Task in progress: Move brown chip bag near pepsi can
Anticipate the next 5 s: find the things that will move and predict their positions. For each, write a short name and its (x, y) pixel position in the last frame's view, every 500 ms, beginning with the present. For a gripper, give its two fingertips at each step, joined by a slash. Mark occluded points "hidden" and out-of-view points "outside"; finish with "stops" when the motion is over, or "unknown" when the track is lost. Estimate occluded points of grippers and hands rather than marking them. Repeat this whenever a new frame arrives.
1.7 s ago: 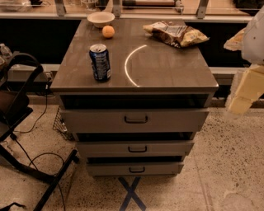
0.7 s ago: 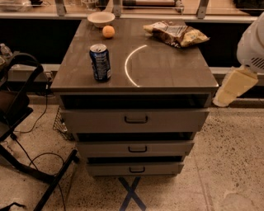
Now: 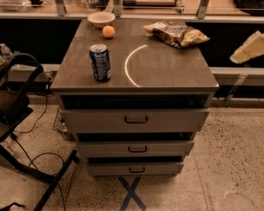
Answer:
brown chip bag: (176, 34) (176, 34) (176, 34) (176, 34) (176, 34) (176, 34) (176, 34) (175, 34) (172, 34) (171, 33) (170, 33)
robot gripper: (233, 60)/(262, 42) (220, 53)/(251, 33) (207, 45)/(238, 23) (188, 39)/(215, 21) (169, 39)/(192, 23) (167, 38)/(191, 23) (163, 38)/(185, 24) (161, 40)/(181, 26) (164, 42)/(178, 28) (166, 41)/(176, 30) (167, 40)/(174, 32)

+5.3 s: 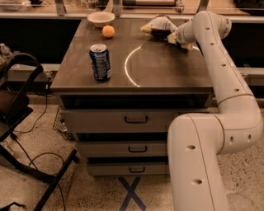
brown chip bag: (170, 32) (170, 32) (170, 32) (170, 32) (170, 32) (170, 32) (170, 32) (173, 27) (176, 22) (179, 17) (184, 10)
robot gripper: (169, 40)/(173, 33) (169, 40)/(173, 33) (169, 40)/(173, 33) (169, 40)/(173, 33) (169, 40)/(173, 33) (169, 40)/(173, 33) (169, 40)/(173, 33) (174, 29)/(178, 23) (178, 20)/(181, 14) (181, 12)/(184, 6) outside

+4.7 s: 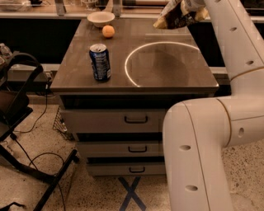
brown chip bag: (180, 15) (186, 8) (192, 1) (189, 3) (184, 3) (172, 1) (177, 5) (179, 13) (169, 24) (163, 30) (160, 26)
robot gripper: (182, 9)/(185, 3) outside outside outside outside outside outside (180, 10)/(183, 4) (170, 23)/(173, 16) (163, 30)/(167, 22) (161, 27)/(165, 19)

